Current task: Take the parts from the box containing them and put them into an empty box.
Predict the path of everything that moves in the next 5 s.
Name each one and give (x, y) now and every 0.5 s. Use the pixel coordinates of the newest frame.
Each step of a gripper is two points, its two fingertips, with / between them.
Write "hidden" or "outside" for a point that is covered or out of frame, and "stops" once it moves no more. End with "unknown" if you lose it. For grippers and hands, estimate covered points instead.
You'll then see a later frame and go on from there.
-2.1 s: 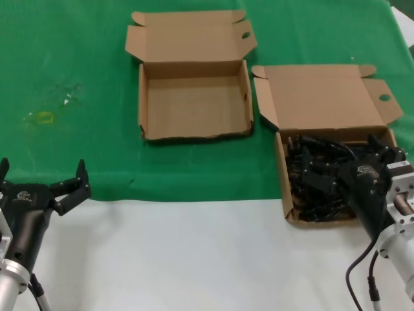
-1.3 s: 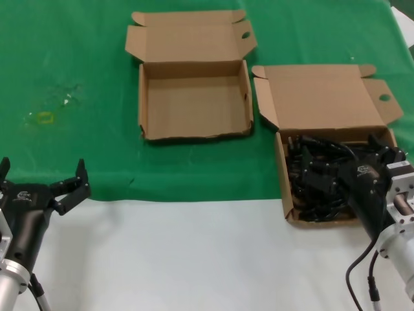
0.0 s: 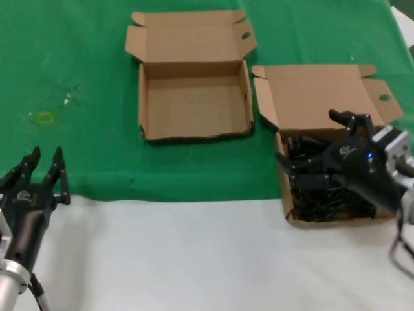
bundled black power cable: (331, 165) (331, 165) (331, 165) (331, 165) (331, 162) (331, 158) (332, 158) (332, 158) (332, 142) (319, 116) (277, 100)
robot's left gripper: (31, 155)/(56, 155) (40, 154)/(49, 154) stops
robot's right gripper: (281, 156)/(332, 115) (306, 187)/(334, 131) (336, 193)/(352, 135) (346, 185)/(362, 131) (339, 171)/(355, 124) (339, 168)/(350, 135) (340, 162)/(345, 149) (347, 159)/(349, 152) (346, 141)/(349, 135) (330, 112)/(332, 106) (283, 85)/(286, 80)

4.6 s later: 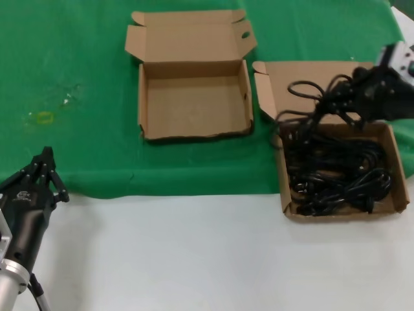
bundled black power cable: (315, 110) (268, 98) (220, 85) (206, 83) (199, 84) (196, 87) (196, 91) (195, 95) stops
robot's left gripper: (42, 154)/(47, 154) (42, 154)/(47, 154) (42, 154)/(47, 154) (42, 154)/(47, 154) (42, 154)/(47, 154) (42, 154)/(47, 154) (42, 154)/(47, 154) (40, 154)/(49, 154) (33, 155)/(55, 154) (16, 159)/(69, 158) (7, 163)/(76, 161)
robot's right gripper: (322, 106)/(325, 100) (273, 81)/(275, 75) (228, 74)/(231, 69) (211, 75)/(213, 70) (208, 78)/(211, 73) (200, 80)/(203, 76) (206, 85)/(212, 76) (206, 91)/(218, 71) (215, 108)/(243, 75) (233, 122)/(274, 89) (258, 133)/(308, 106)

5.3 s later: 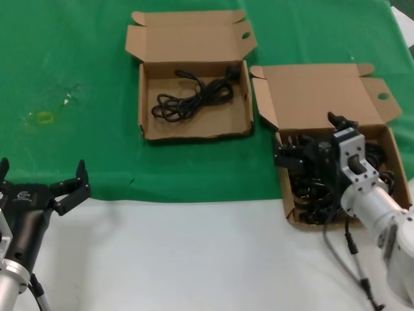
robot's right gripper: (276, 139)/(329, 117) (306, 147)/(367, 132) (316, 149)/(380, 137) stops

